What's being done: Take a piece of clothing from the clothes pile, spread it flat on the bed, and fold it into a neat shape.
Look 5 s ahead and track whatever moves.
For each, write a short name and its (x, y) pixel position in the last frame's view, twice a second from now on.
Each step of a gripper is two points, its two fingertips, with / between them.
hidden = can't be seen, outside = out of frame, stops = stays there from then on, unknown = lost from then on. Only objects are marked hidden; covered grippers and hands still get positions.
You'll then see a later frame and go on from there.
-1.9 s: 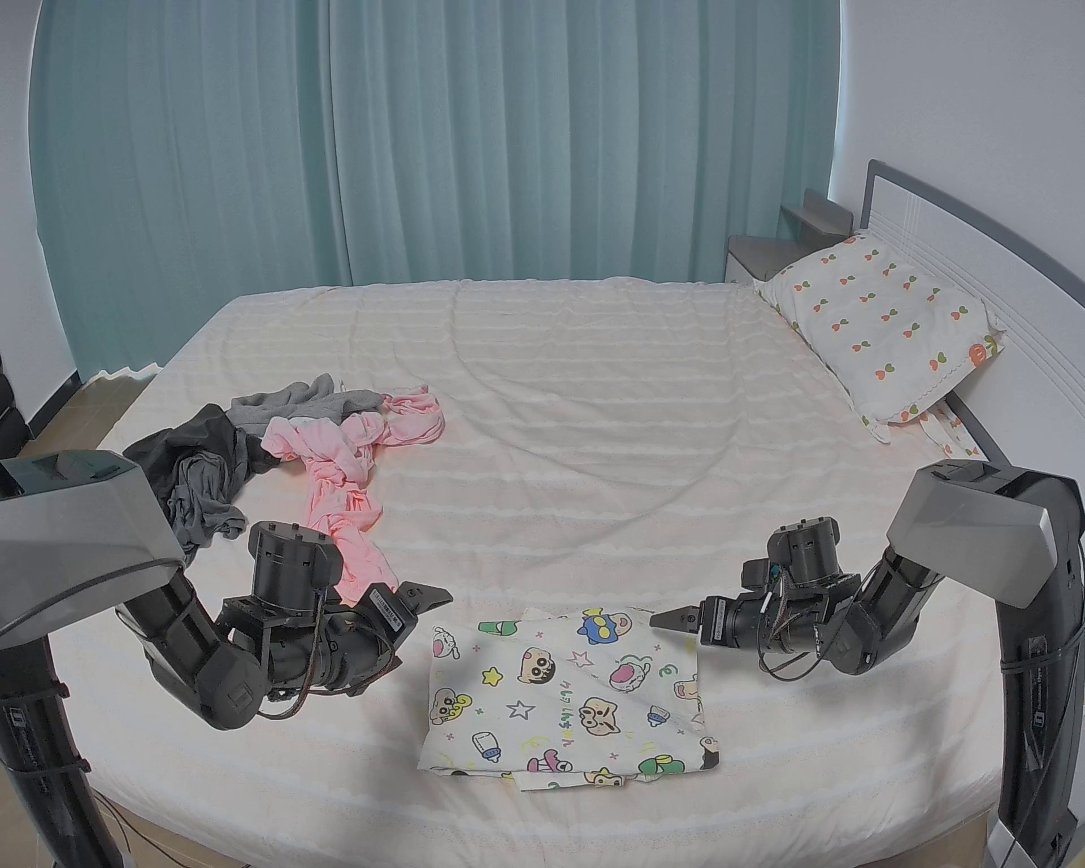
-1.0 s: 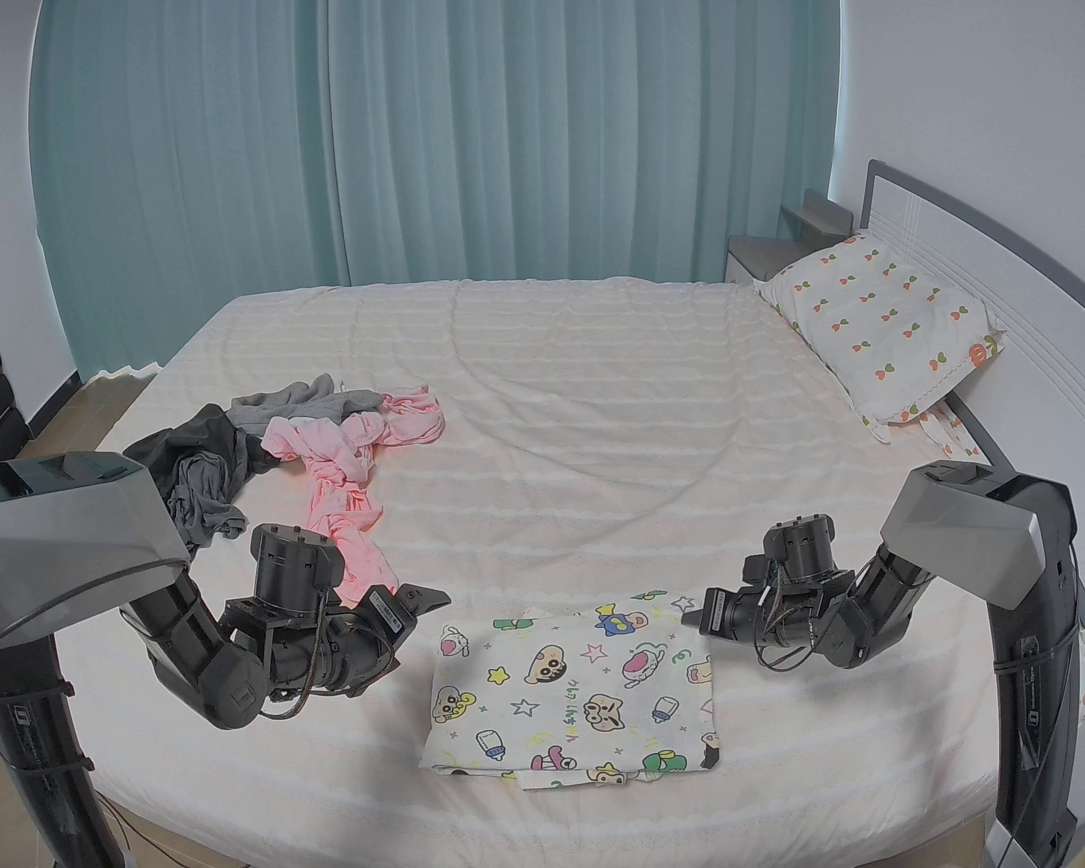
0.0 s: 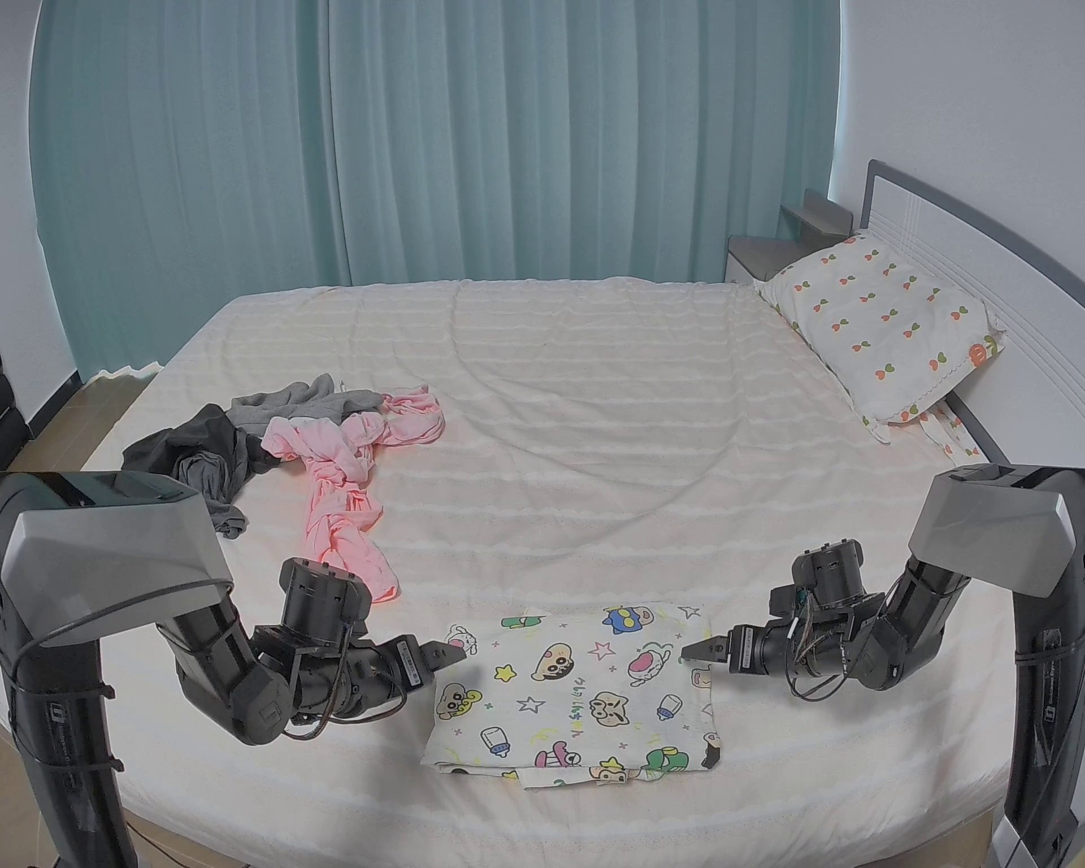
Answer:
robot's left gripper: (393, 686)/(461, 663) (424, 695)/(496, 682) (439, 696)/(513, 686) (444, 693)/(519, 683) (448, 692)/(522, 682) (447, 691)/(521, 682) (481, 688)/(487, 687) (483, 684)/(489, 682) (490, 670)/(496, 669) (504, 666)/(510, 665) (511, 666)/(518, 665)
robot's right gripper: (686, 655)/(742, 662) (684, 640)/(737, 647) (679, 668)/(733, 676) (646, 683)/(704, 683) (641, 696)/(700, 687) (602, 706)/(663, 699) (635, 698)/(639, 698) (638, 682)/(642, 683) (637, 674)/(641, 675) (641, 671)/(646, 671) (647, 671)/(652, 671)

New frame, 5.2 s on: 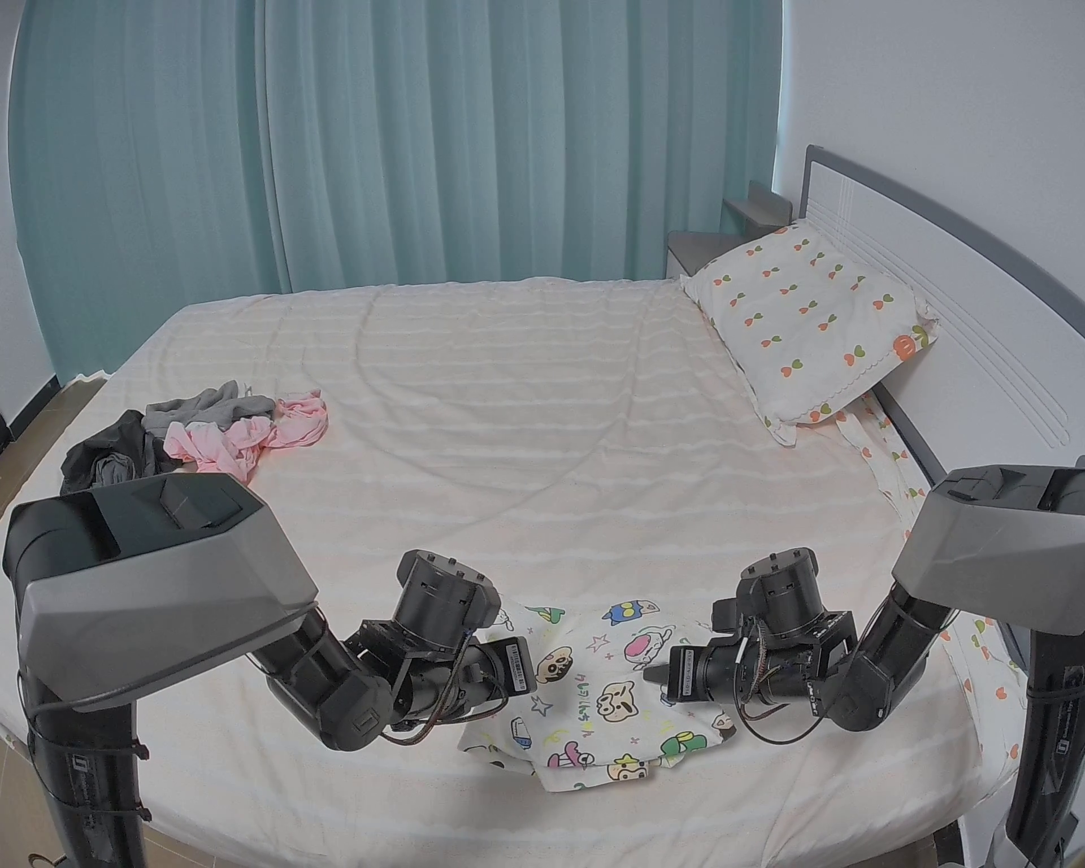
robot's left gripper: (511, 667)/(517, 666) (500, 679)/(507, 678) (437, 717)/(518, 709) (408, 737)/(492, 735) (343, 649)/(425, 621) (134, 539)/(210, 499) outside (22, 716)/(79, 726) (43, 721)/(115, 753) stops
robot's right gripper: (647, 673)/(651, 673) (644, 684)/(649, 684) (637, 696)/(704, 695) (686, 715)/(755, 702) (737, 611)/(811, 606) (928, 511)/(996, 511) (1068, 607)/outside (1038, 706)/outside (1037, 712)/outside (1038, 712)/outside (1028, 723)/outside

